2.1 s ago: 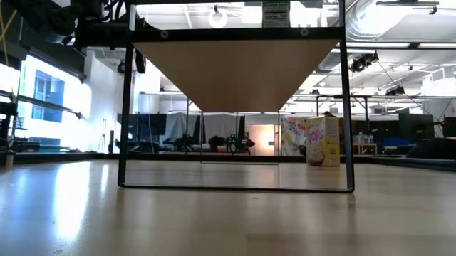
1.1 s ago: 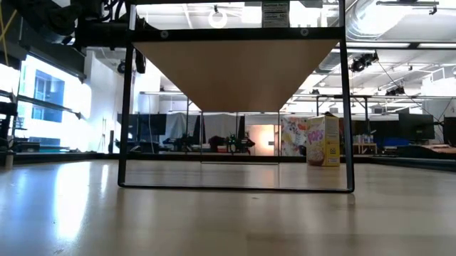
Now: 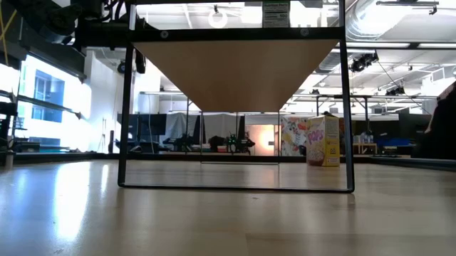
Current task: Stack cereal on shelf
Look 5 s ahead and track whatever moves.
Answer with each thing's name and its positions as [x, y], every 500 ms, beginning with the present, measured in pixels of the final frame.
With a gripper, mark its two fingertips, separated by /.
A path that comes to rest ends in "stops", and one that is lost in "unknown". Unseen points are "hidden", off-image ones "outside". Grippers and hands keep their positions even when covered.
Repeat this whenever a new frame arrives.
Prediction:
blue cereal box: hidden hidden hidden [300, 12] [293, 23] [281, 41] hidden hidden hidden hidden hidden
robot's right gripper: outside outside outside outside [277, 29]/[286, 35] [271, 56]/[282, 61] [263, 60]/[275, 65] [255, 56]/[275, 66] [257, 42]/[275, 54] [295, 49]/[306, 54] [279, 68]/[279, 68]

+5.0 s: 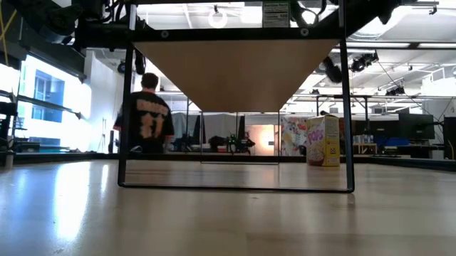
robot's left gripper: [173, 39]/[173, 39] [174, 40]/[174, 39] [174, 42]/[174, 41] [174, 42]/[174, 41] [174, 41]/[174, 41] [167, 44]/[167, 43] [168, 48]/[168, 46] [168, 50]/[168, 48] [164, 41]/[163, 30] outside outside
robot's right gripper: [279, 68]/[279, 68] [273, 69]/[273, 69] [270, 65]/[270, 65] [265, 60]/[265, 60] [270, 59]/[270, 59] [313, 48]/[313, 48] [303, 78]/[310, 84] [308, 90]/[330, 99] stops

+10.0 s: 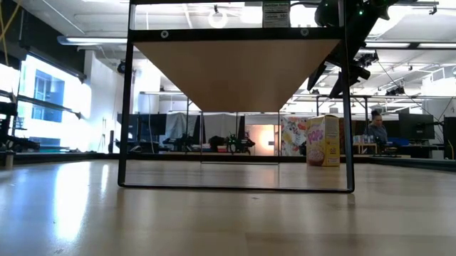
green Apple Jacks cereal box: hidden hidden hidden hidden hidden hidden hidden hidden [219, 26] [222, 32] [228, 33]
robot's left gripper: outside outside outside outside outside outside outside [209, 9]/outside [216, 24]/[221, 12] [221, 21]/[226, 6] outside

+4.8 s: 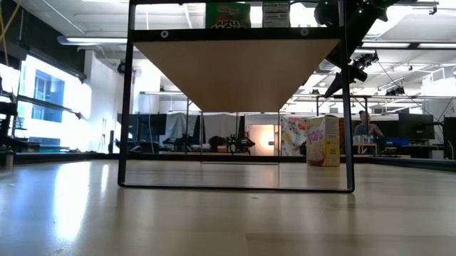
robot's left gripper: [219, 7]/outside outside [199, 38]/[199, 37] [212, 45]/[212, 45] [209, 36]/[209, 36] [207, 22]/[207, 22] outside [228, 14]/[228, 14] [232, 25]/[232, 25] [235, 21]/[235, 21] outside
robot's right gripper: [302, 85]/[323, 97] [301, 85]/[323, 97] [302, 85]/[324, 97] [302, 85]/[323, 97] [302, 85]/[323, 97] [302, 85]/[323, 97] [302, 85]/[323, 97] [302, 85]/[323, 97] [302, 85]/[323, 97] [302, 85]/[324, 97] [326, 89]/[350, 97]

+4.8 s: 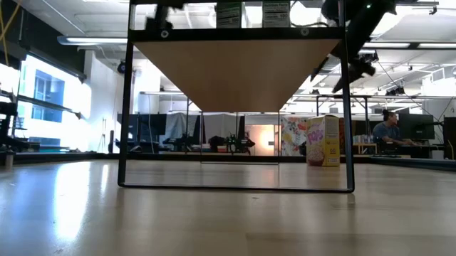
yellow Corn Pops cereal box: [323, 141] [323, 141] [323, 141] [323, 141] [338, 128] hidden hidden [293, 4] [289, 5] stops
robot's right gripper: [308, 82]/[330, 93] [315, 104]/[338, 111] [312, 131]/[334, 133] [312, 138]/[330, 139] [331, 122]/[339, 123] [391, 48]/[393, 61] outside outside outside outside outside/[282, 1]

